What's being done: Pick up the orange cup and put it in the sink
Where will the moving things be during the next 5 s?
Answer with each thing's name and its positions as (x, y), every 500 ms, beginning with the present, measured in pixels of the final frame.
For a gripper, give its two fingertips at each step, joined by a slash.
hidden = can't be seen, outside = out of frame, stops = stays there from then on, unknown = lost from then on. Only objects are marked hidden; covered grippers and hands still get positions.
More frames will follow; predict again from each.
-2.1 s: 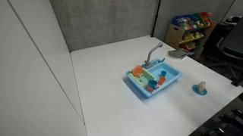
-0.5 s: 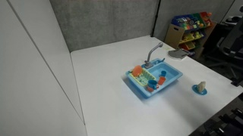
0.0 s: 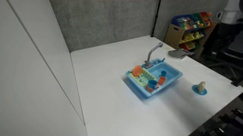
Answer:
gripper: (224, 52)/(214, 58) (207, 54)/(197, 59) (195, 59)/(185, 64) (188, 65)/(179, 69) (185, 70)/(176, 74) (184, 70)/(175, 74) (177, 72)/(168, 76) (170, 73)/(162, 77) (168, 75)/(160, 79) (166, 77)/(159, 81) (163, 79)/(160, 81)

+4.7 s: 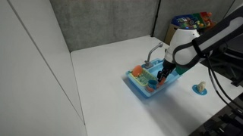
orange cup: (162, 81) (162, 79) (163, 74) (164, 73) (166, 75) (166, 76) (165, 77) (165, 78) stops
gripper: (165, 78)/(159, 81) (163, 78)/(160, 80) (165, 73)/(161, 74) (167, 70)/(163, 72) (168, 74)/(164, 76) (168, 76)/(164, 77) (167, 76)/(163, 77) (167, 77)/(163, 78) (168, 77)/(162, 79) (170, 75)/(161, 78) (174, 70)/(164, 73)

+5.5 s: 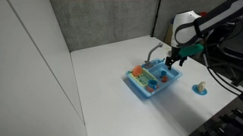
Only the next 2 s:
gripper: (181, 66)/(170, 69) (190, 61)/(179, 65) (202, 52)/(189, 57) (216, 44)/(204, 49) outside/(232, 39)

